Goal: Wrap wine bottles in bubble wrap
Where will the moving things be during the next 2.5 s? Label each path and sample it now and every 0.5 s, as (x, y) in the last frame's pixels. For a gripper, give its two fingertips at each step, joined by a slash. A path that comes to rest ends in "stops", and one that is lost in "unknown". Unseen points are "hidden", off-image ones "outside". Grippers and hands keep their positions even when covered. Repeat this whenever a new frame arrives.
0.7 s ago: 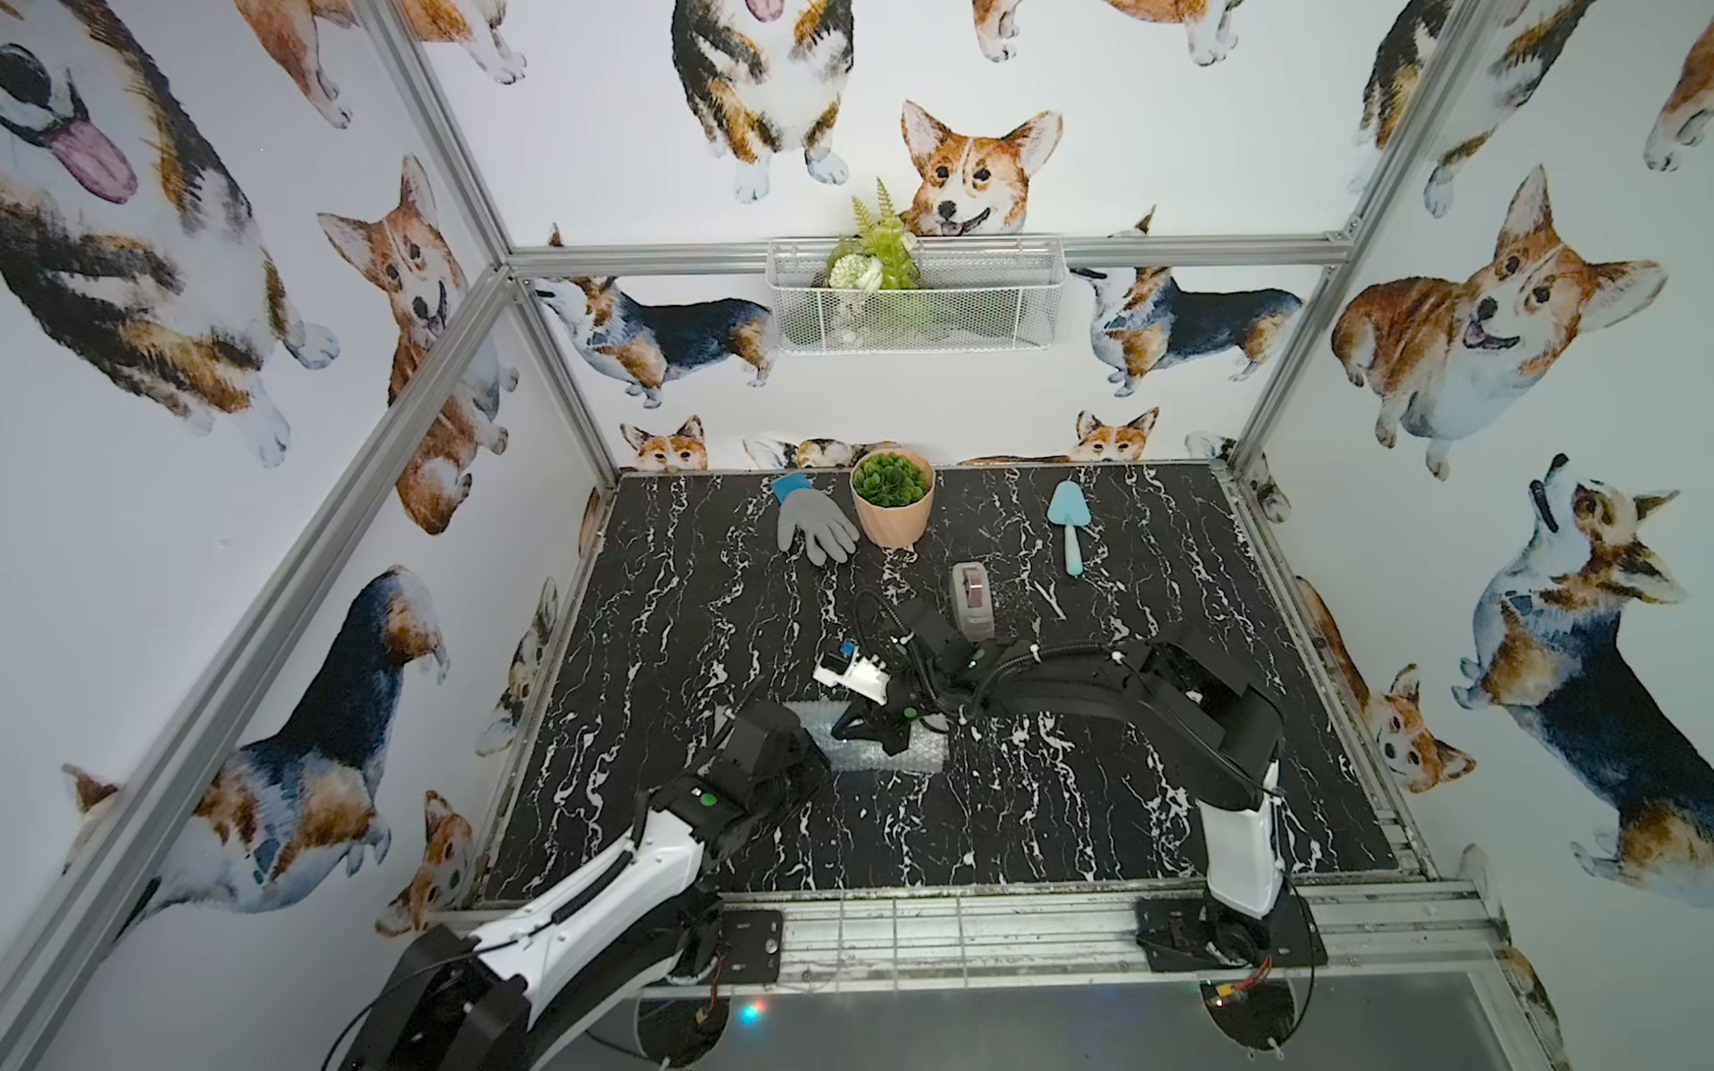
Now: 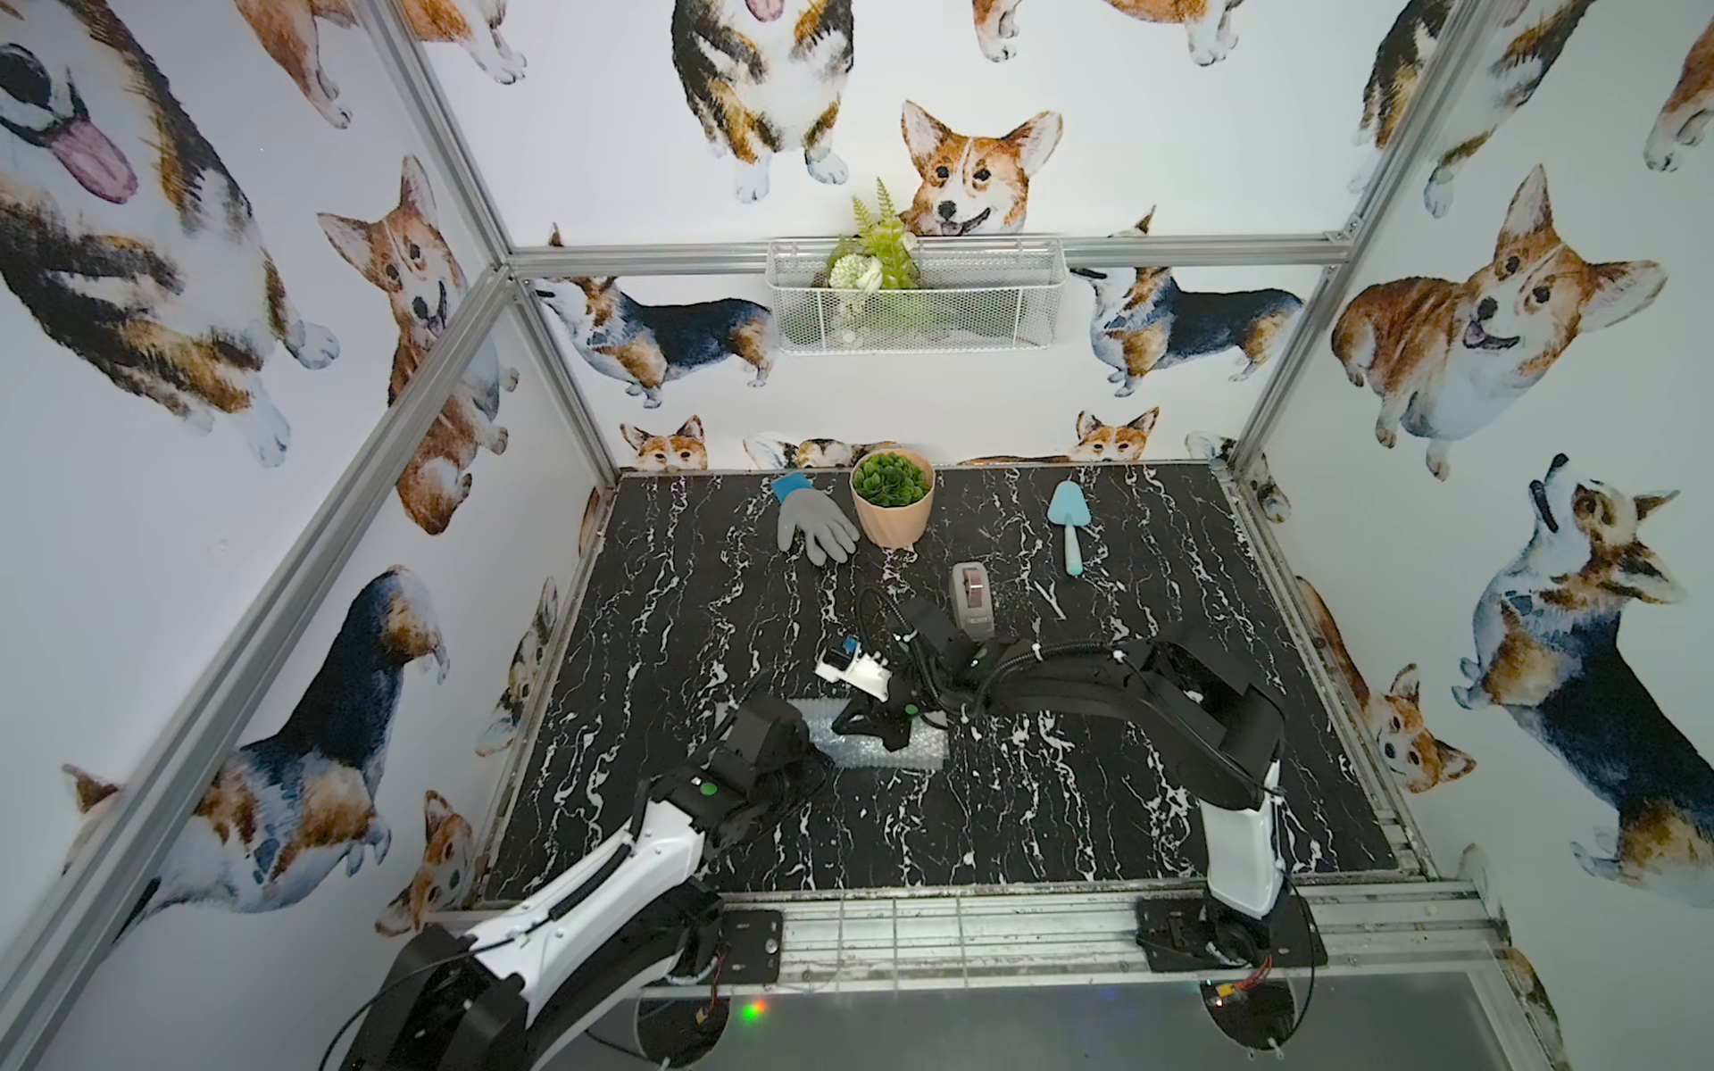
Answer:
robot's left gripper: (815, 777)/(832, 761) (803, 758)/(824, 740) (849, 741)/(852, 738) (835, 736)/(850, 723) (738, 666)/(786, 636) (649, 637)/(717, 623)
robot's right gripper: (839, 728)/(839, 726) (839, 727)/(839, 725) (839, 721)/(840, 719) (841, 709)/(843, 702) (920, 620)/(939, 592) (1122, 615)/(1186, 614)

